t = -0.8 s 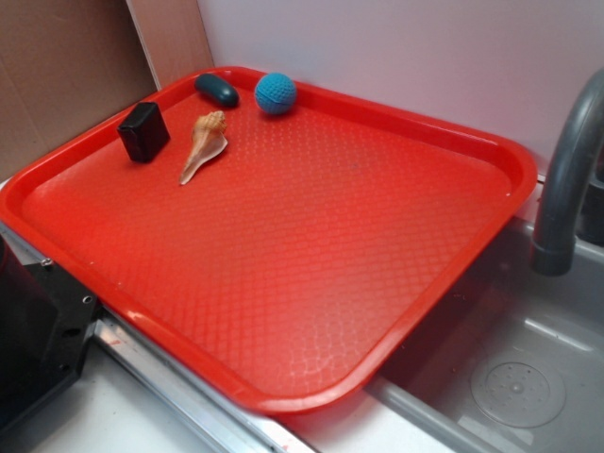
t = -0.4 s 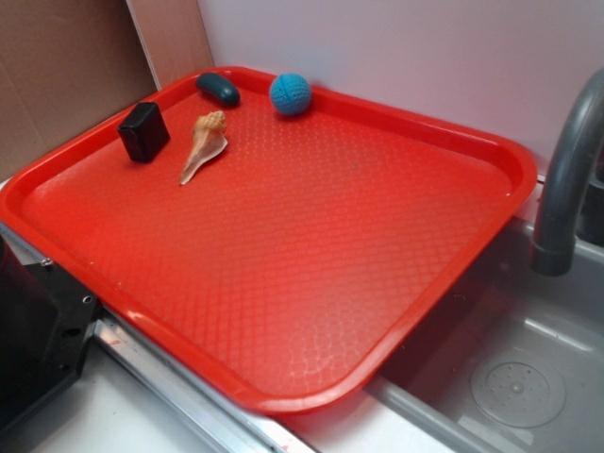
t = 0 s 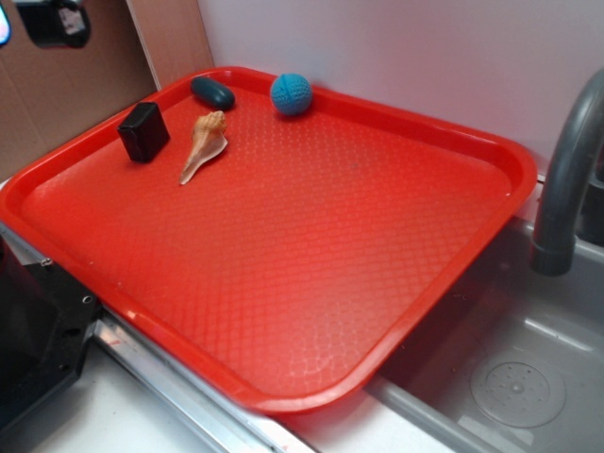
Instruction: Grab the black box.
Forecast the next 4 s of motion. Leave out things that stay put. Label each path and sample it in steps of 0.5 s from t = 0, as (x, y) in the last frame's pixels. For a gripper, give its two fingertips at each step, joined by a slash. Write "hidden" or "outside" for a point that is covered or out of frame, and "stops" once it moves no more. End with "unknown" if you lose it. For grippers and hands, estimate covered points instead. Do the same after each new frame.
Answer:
black box: (143, 132) (143, 132) (143, 132) (143, 132) (143, 132) (142, 132) (144, 132) (147, 126) (151, 112)
orange spiral seashell: (206, 143) (206, 143) (206, 143) (206, 143) (209, 139) (213, 136) (211, 133) (212, 132) (219, 135)
black robot gripper: (0, 44)/(60, 43) (55, 95)/(119, 92) (90, 110)/(152, 110) (105, 119)/(165, 117) (109, 132)/(167, 131) (114, 145)/(169, 144) (121, 144)/(169, 145) (129, 136)/(171, 138) (132, 121)/(176, 125)

